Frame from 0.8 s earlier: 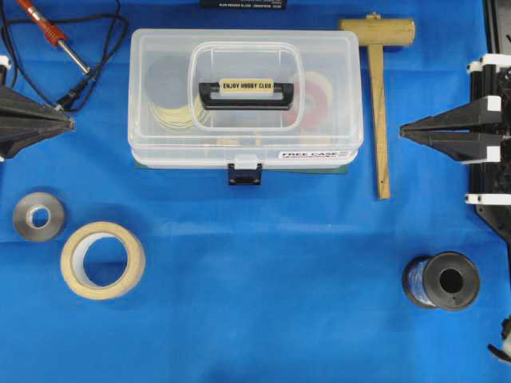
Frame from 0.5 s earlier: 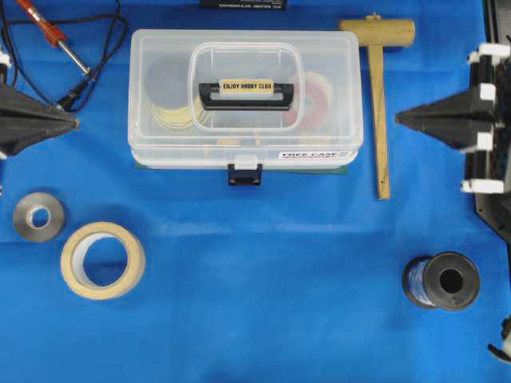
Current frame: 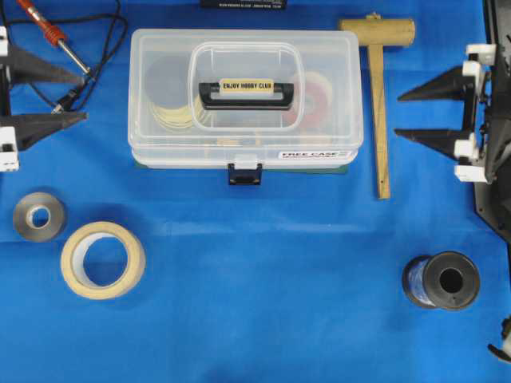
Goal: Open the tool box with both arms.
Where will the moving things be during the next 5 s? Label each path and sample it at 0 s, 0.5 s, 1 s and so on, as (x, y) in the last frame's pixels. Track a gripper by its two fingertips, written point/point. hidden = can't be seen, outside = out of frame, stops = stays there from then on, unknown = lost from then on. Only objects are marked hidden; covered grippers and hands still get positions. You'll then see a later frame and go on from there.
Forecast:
clear plastic toolbox lid: (245, 95) (245, 95) (245, 95) (245, 93) (245, 89) (246, 80) (246, 66) (246, 40) (247, 22) stops
robot's left gripper: (80, 76)/(85, 119) (93, 71)/(105, 127) (111, 71)/(125, 124) (124, 69)/(137, 122) (120, 61)/(134, 115) (114, 48)/(130, 103) (109, 25)/(129, 81) outside/(126, 42) outside/(130, 8) outside outside
robot's right gripper: (396, 141)/(402, 97) (385, 139)/(398, 90) (365, 137)/(378, 89) (354, 134)/(367, 86) (356, 125)/(369, 75) (362, 115)/(377, 63) (364, 93)/(383, 42) (366, 59)/(390, 10) (369, 20)/outside outside outside

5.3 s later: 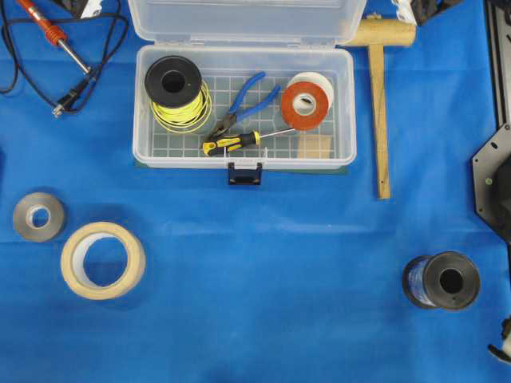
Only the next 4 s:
robot's left gripper: outside outside outside (101, 50)/(111, 115) (88, 71)/(93, 138) (47, 86)/(50, 152) (47, 101)/(50, 161) (47, 101)/(50, 161) (48, 105)/(49, 166)
robot's right gripper: outside outside (384, 17)/outside (350, 129)/(360, 73) (364, 163)/(366, 104) (414, 170)/(416, 113) (415, 176)/(417, 122) stops

